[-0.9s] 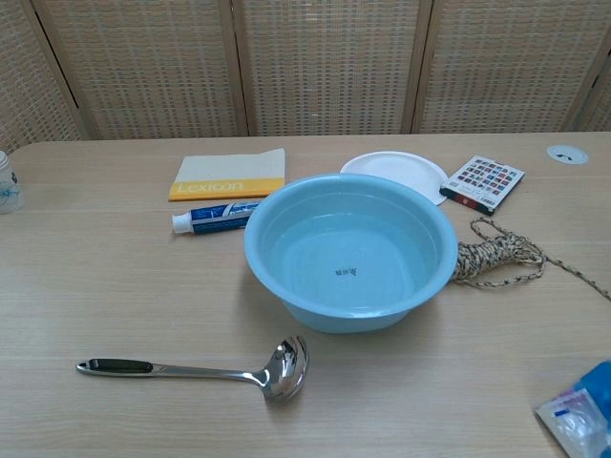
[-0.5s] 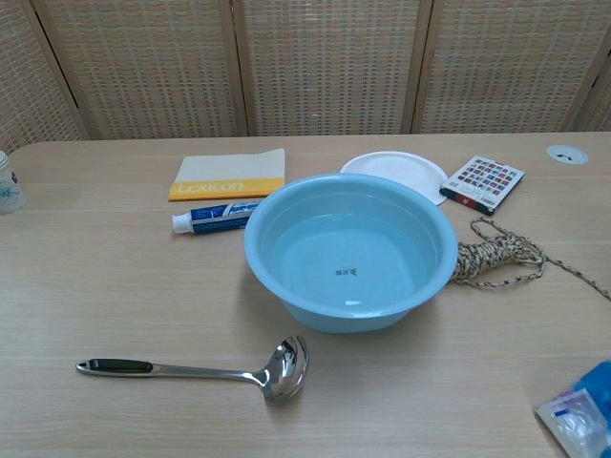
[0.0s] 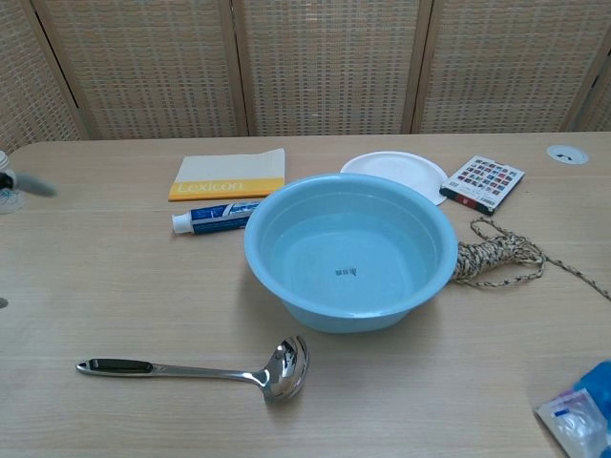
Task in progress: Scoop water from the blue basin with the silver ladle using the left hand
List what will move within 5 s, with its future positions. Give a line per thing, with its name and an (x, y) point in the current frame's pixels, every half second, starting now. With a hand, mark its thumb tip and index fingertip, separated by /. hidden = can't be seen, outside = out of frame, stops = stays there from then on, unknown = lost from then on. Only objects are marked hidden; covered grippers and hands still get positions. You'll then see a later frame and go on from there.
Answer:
silver ladle with black grip: (208, 370) (208, 370) (208, 370) (208, 370) (208, 370) (209, 374) (195, 344) (169, 311) (181, 247) (269, 189) (337, 208)
left robot hand: (7, 302)/(55, 193) (87, 368)/(115, 320) (116, 375)/(134, 348) (129, 380)/(145, 359) (140, 381)/(152, 365) (145, 379)/(154, 365) (130, 348)/(138, 335) (95, 309)/(106, 295) (104, 228)/(116, 216) (187, 171)/(198, 162) (273, 186)/(281, 181)

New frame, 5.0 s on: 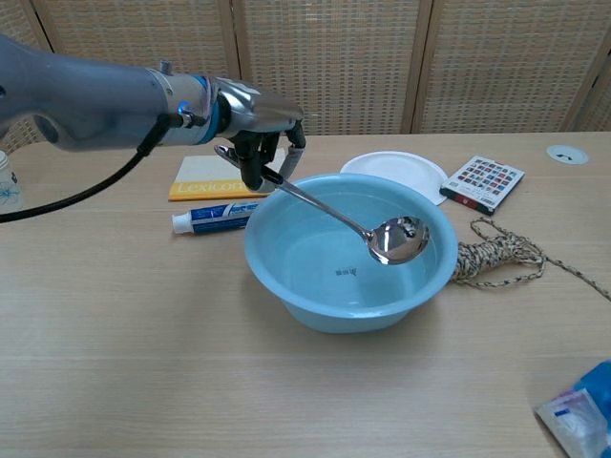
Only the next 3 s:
silver ladle with black grip: (337, 208) (333, 241) (334, 252) (331, 242) (328, 210) (321, 175) (309, 156)
left robot hand: (273, 186)/(281, 181) (275, 208)/(285, 200) (279, 219)/(289, 212) (278, 208)/(287, 200) (276, 176)/(285, 168) (268, 141)/(276, 133) (253, 120)/(263, 111)

